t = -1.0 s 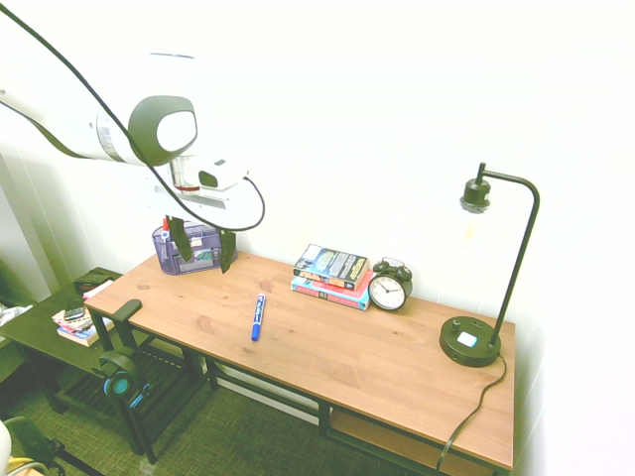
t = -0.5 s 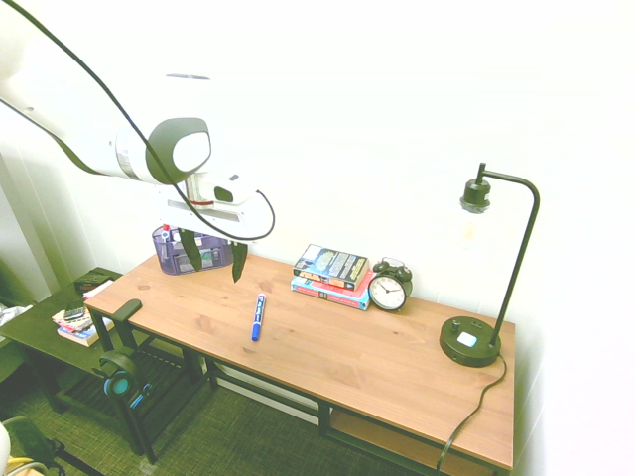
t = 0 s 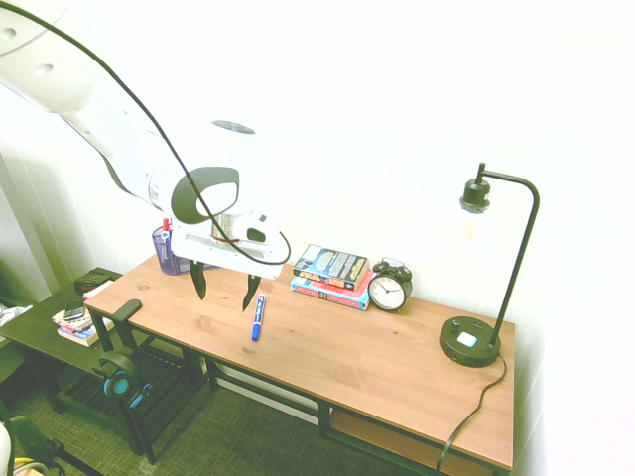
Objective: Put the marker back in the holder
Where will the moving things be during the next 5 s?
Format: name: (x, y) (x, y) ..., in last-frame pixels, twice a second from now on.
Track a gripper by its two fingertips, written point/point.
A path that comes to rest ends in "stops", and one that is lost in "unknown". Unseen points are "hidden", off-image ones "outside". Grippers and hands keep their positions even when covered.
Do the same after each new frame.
blue marker: (258, 317) (258, 317) (258, 317) (259, 317) (260, 317) (260, 313) (218, 242) (195, 208) (186, 212) (189, 217) (202, 218)
gripper: (247, 308)/(208, 298) (262, 319)/(225, 319) (270, 324)/(234, 327) (276, 321)/(242, 323) (274, 322)/(256, 320) (266, 322)/(261, 320) (220, 246)/(217, 244) (191, 207)/(190, 205) (186, 219)/(185, 217) (189, 216)/(189, 214) (201, 218)/(201, 216)

